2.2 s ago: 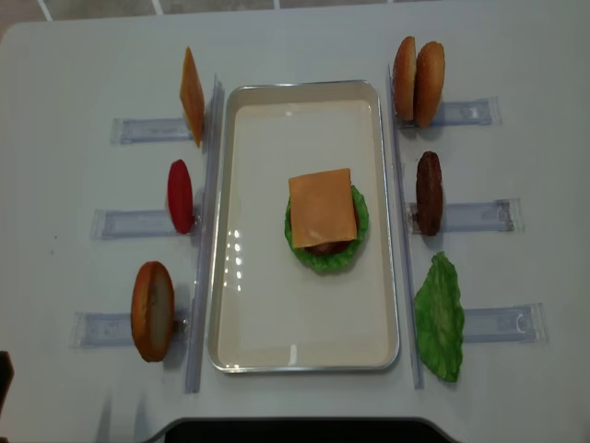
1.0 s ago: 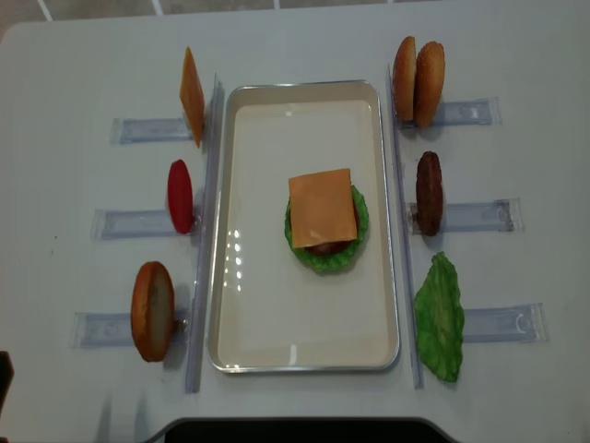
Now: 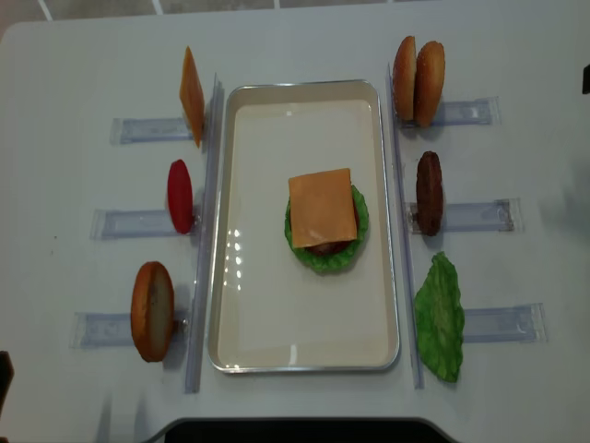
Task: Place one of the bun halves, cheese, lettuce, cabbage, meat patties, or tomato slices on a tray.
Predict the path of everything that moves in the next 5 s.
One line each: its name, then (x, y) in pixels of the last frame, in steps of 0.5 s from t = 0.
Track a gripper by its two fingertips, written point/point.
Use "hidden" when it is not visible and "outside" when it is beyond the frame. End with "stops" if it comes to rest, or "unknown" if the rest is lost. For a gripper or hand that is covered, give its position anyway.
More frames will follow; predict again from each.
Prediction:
sesame top bun half: (405, 78) (405, 78) (405, 78) (405, 78) (405, 78) (405, 78) (405, 78) (408, 67) (412, 58) (398, 81) (349, 152)
right black gripper: outside (572, 104)/(587, 107) (481, 83)/(499, 85) (393, 64)/(415, 64) (389, 77)/(409, 75) (391, 77)/(412, 74) (396, 79)/(415, 77) (401, 66)/(419, 64) (405, 57)/(423, 55) (389, 78)/(407, 75) (339, 143)/(360, 139)

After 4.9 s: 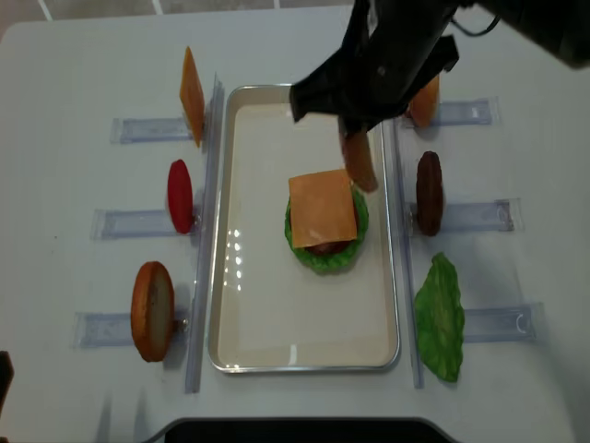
sesame top bun half: (356, 146) (314, 186) (332, 142) (321, 165) (318, 196) (320, 195) (325, 199) (330, 205) stops
right black gripper: (346, 136)/(366, 132) (307, 180)/(328, 177) (338, 125)/(352, 133) (329, 148)/(342, 157) (322, 179)/(336, 186) (321, 176)/(340, 188) (321, 182)/(350, 194) (322, 192)/(361, 203) (318, 179)/(365, 190) (319, 155)/(362, 167) (341, 127)/(385, 137)

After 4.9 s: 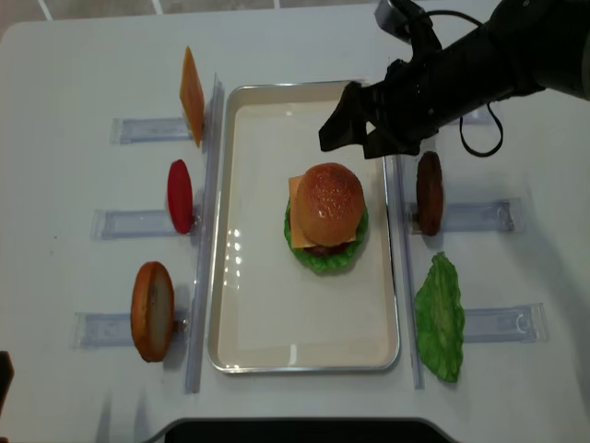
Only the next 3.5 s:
right black gripper: (321, 143)/(365, 151) (403, 76)/(448, 93) (559, 117)/(588, 128) outside outside outside outside outside

